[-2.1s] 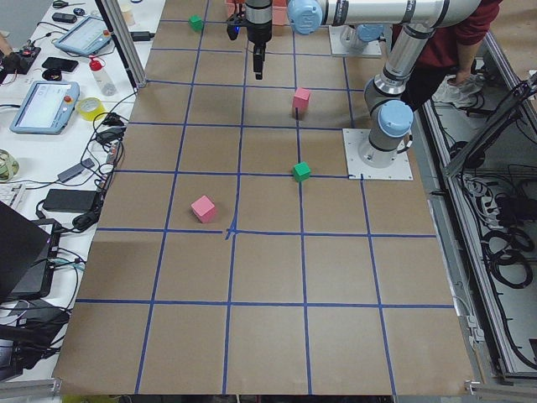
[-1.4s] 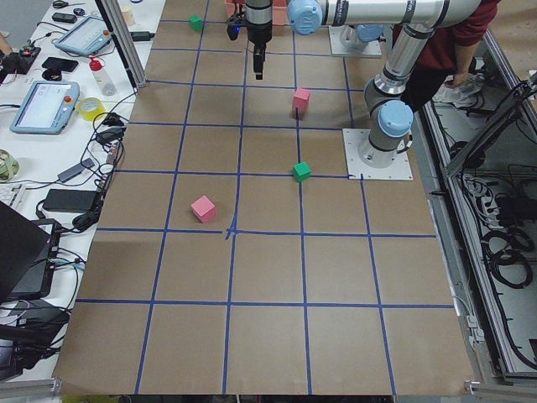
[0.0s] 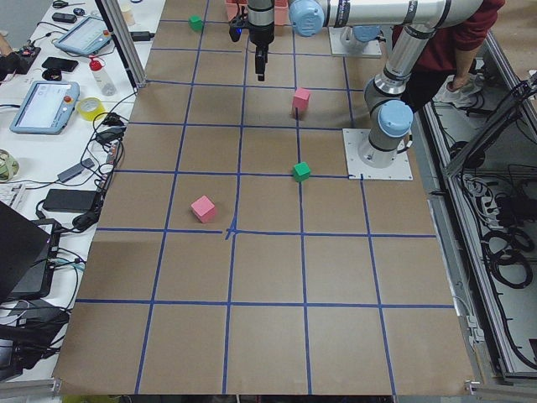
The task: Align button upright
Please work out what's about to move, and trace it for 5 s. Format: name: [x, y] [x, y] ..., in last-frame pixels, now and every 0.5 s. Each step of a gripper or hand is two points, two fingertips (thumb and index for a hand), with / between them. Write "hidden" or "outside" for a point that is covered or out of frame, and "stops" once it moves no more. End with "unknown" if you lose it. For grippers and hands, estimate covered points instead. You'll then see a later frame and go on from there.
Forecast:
hand on the right: [447, 86]/[450, 91] [447, 84]/[450, 89] [447, 83]/[450, 87] [447, 83]/[450, 87] [447, 84]/[450, 88] [448, 84]/[450, 88] [448, 83]/[451, 88] [452, 80]/[454, 84] [458, 70]/[460, 76] [465, 61]/[466, 67] outside
robot's right gripper: outside outside outside [251, 4]/outside [258, 10]/[261, 1] [262, 13]/[263, 8] outside outside [264, 3]/outside stops

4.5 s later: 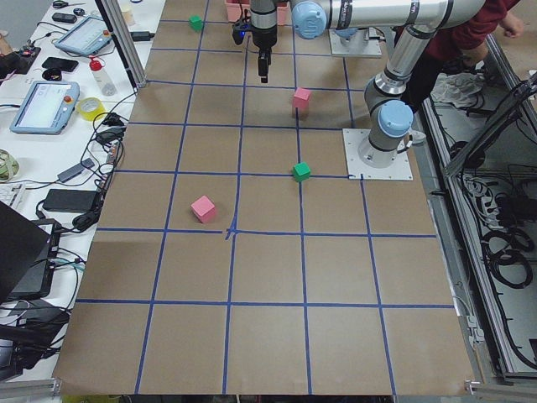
robot's right gripper: [265, 8]/[267, 0] [264, 6]/outside [264, 4]/outside [262, 2]/outside [260, 4]/[245, 1] [260, 4]/[244, 3] [264, 7]/[249, 6] [267, 8]/[252, 9] [267, 12]/[251, 12] [269, 17]/[254, 18] [265, 17]/[261, 17]

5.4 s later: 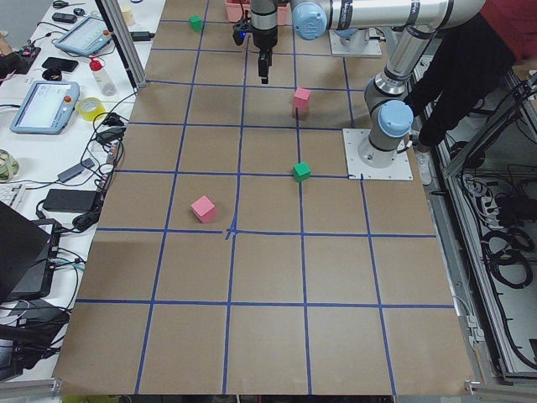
robot's left gripper: [265, 84]/[269, 68] [265, 84]/[268, 68] [263, 84]/[266, 68] [260, 84]/[264, 68] [254, 80]/[258, 63] [252, 72]/[256, 56] [253, 71]/[257, 55] [254, 72]/[258, 55] stops
robot's right gripper: [262, 13]/[262, 13] outside outside [264, 0]/outside [269, 4]/[254, 4] [271, 8]/[256, 9] [272, 9]/[256, 10] [272, 7]/[256, 7] [272, 6]/[257, 7] stops

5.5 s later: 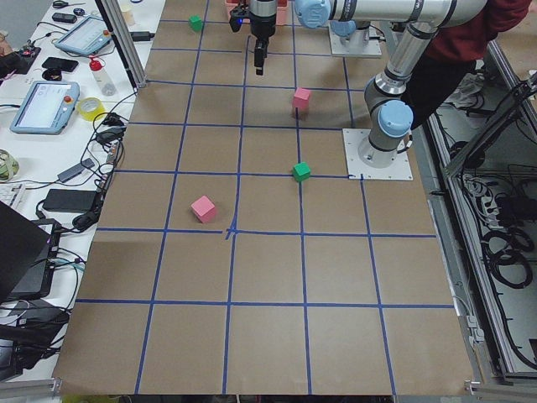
hand on the right: outside [451, 113]/[453, 118] [458, 123]/[461, 129] [466, 136]/[470, 141] [470, 162]/[474, 167] [470, 208]/[472, 214] [469, 254]/[470, 261] [468, 282]/[469, 290] outside outside outside
robot's right gripper: [276, 1]/[261, 3] [276, 1]/[262, 3] [277, 1]/[262, 3] outside/[265, 2] [279, 0]/[264, 2] outside outside stops

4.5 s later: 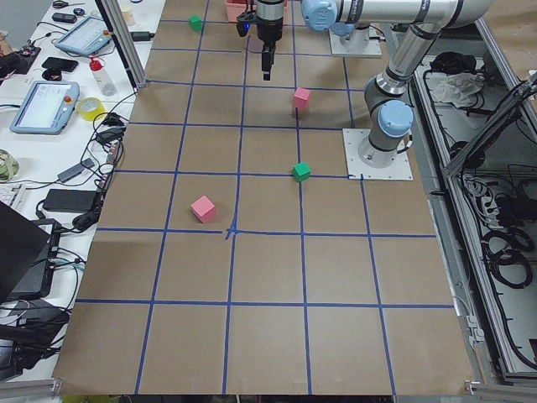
robot's right gripper: outside outside outside [267, 1]/[252, 1] [266, 4]/[251, 4] [267, 7]/[252, 7] [268, 7]/[252, 7] [268, 8]/[253, 8] [267, 9]/[252, 9] [267, 10]/[252, 10] [265, 12]/[258, 13]

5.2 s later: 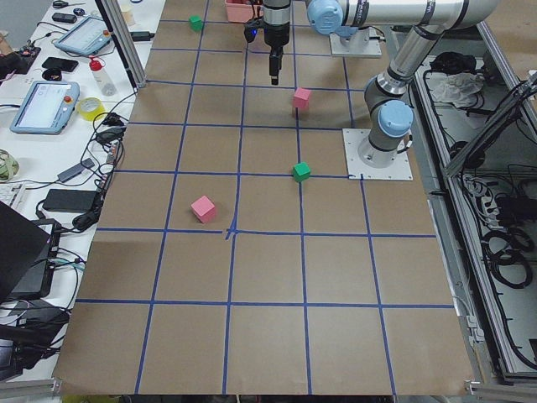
yellow push button: hidden hidden hidden hidden hidden [241, 28] [238, 50] [234, 71] [235, 80] [236, 85] [237, 87]
robot's right gripper: [263, 12]/[260, 12] [261, 6]/[260, 6] outside outside [249, 1]/[248, 0] [245, 27]/[244, 27] [238, 52]/[237, 52] [238, 74]/[237, 74] [238, 84]/[236, 84] [240, 88]/[238, 88] [242, 90]/[239, 90]

